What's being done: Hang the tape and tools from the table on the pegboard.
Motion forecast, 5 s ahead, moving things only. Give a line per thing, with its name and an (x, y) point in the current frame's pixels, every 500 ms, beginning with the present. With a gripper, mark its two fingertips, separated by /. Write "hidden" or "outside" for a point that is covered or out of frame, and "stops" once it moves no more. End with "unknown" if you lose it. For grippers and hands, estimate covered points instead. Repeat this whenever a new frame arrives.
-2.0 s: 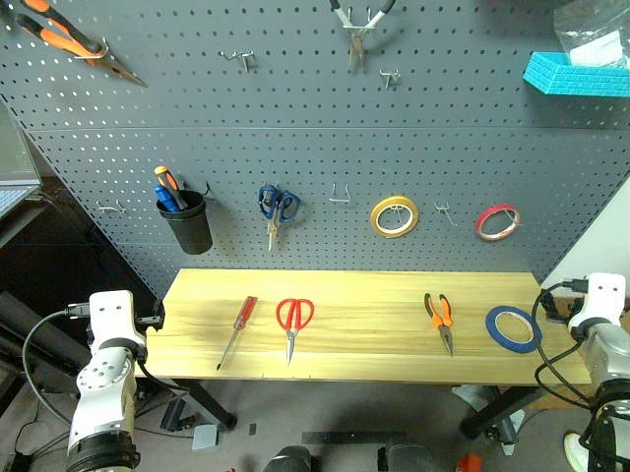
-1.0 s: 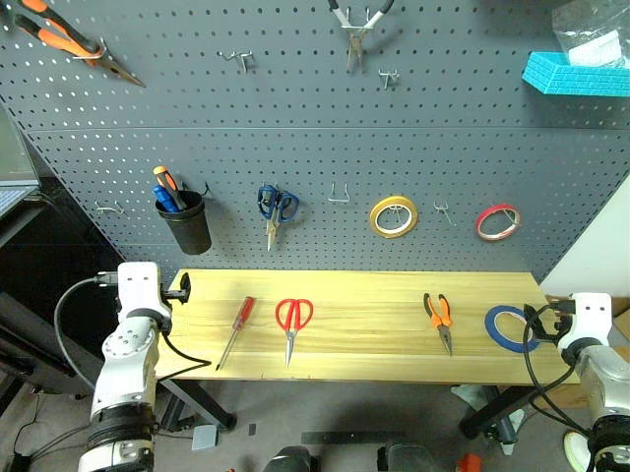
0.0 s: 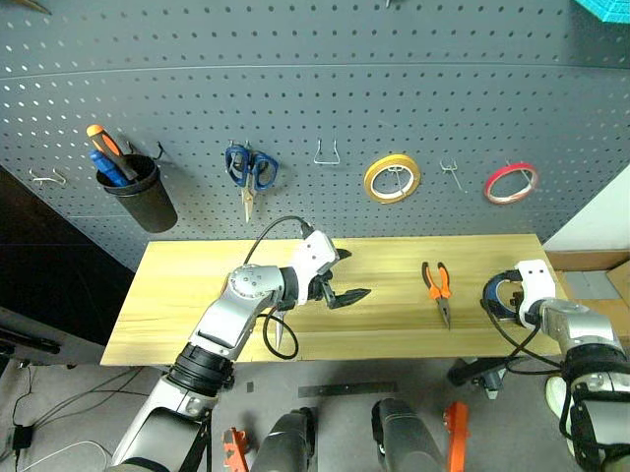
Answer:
blue tape roll: (507, 296) (511, 295) (498, 256) (485, 216) (470, 189) (453, 185) (447, 182) (442, 178) (438, 177) (437, 178) (444, 178)
small orange and black pliers: (439, 292) (441, 290) (441, 289) (440, 288) (440, 287) (439, 286) (436, 286) (433, 285) (431, 284) (428, 280) (353, 165)
left gripper: (371, 290)/(351, 254) (379, 316)/(367, 272) (384, 301)/(370, 257) (390, 285)/(372, 242) (393, 273)/(374, 230) (389, 272)/(371, 231) (369, 286)/(355, 244) (349, 300)/(339, 257) (338, 300)/(327, 259) (328, 287)/(308, 251) (295, 253)/(264, 222)
right gripper: (481, 302)/(518, 295) (483, 310)/(512, 300) (474, 276)/(494, 271) (464, 242)/(477, 242) (453, 216)/(460, 218) (438, 211)/(448, 213) (428, 241)/(449, 241) (417, 270)/(450, 269) (417, 282)/(446, 281) (423, 285)/(435, 285) (350, 175)/(362, 172)

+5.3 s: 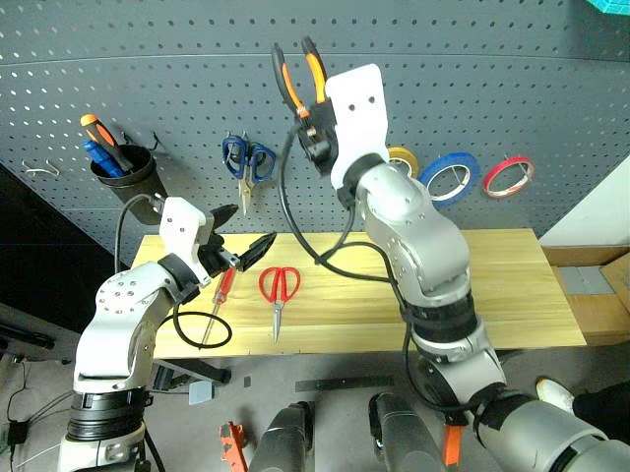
small orange and black pliers: (308, 96) (305, 71) (314, 92) (319, 111) (322, 128) (325, 141) stops
red scissors: (279, 298) (279, 298) (279, 296) (279, 296) (278, 296) (277, 297) (277, 297) (277, 297) (266, 282) (243, 243) (220, 205)
left gripper: (276, 233)/(238, 206) (296, 216)/(258, 189) (305, 205)/(269, 176) (299, 224)/(263, 204) (289, 251)/(254, 242) (284, 282)/(249, 281) (289, 303)/(254, 301) (283, 306)/(263, 305) (264, 292)/(257, 291) (239, 255)/(231, 254) (214, 217)/(206, 216)
right gripper: (306, 108)/(318, 104) (303, 83)/(315, 78) (312, 109)/(323, 104) (316, 170)/(332, 157) (319, 239)/(340, 215) (316, 300)/(340, 265) (304, 307)/(327, 269) (307, 300)/(330, 263) (309, 286)/(334, 247) (309, 259)/(337, 215) (308, 231)/(340, 183)

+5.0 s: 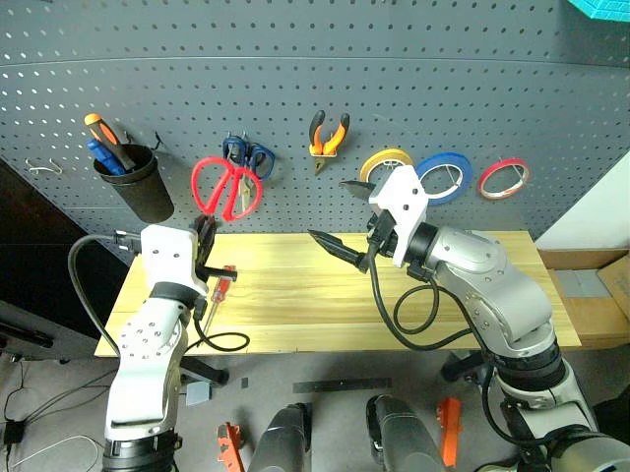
blue tape roll: (442, 178) (441, 177) (439, 177) (436, 175) (433, 169) (428, 164) (436, 166) (446, 174) (446, 179) (442, 182) (437, 185)
small orange and black pliers: (326, 142) (325, 142) (322, 141) (320, 139) (315, 133) (307, 130) (316, 130) (333, 135) (336, 140) hidden hidden
red scissors: (220, 205) (232, 181) (233, 183) (231, 178) (227, 171) (220, 169) (228, 166) (243, 166) (249, 169) (248, 173) (247, 177)
red screwdriver: (217, 301) (216, 301) (214, 301) (210, 302) (206, 301) (201, 304) (183, 280) (142, 148) (86, 75) (114, 116) (145, 158)
left gripper: (214, 217)/(206, 216) (225, 193)/(217, 191) (244, 206)/(213, 204) (237, 252)/(193, 252) (228, 280)/(188, 279) (216, 285)/(195, 284) (191, 257)/(178, 257) (143, 120)/(128, 123) (83, 41)/(64, 44) (103, 57)/(69, 59) (135, 75)/(76, 75)
right gripper: (308, 231)/(340, 183) (307, 224)/(338, 177) (301, 224)/(333, 177) (300, 264)/(331, 226) (296, 286)/(323, 253) (284, 277)/(311, 240) (259, 275)/(281, 222) (252, 249)/(273, 194) (251, 236)/(275, 182) (239, 219)/(263, 161) (231, 202)/(257, 146)

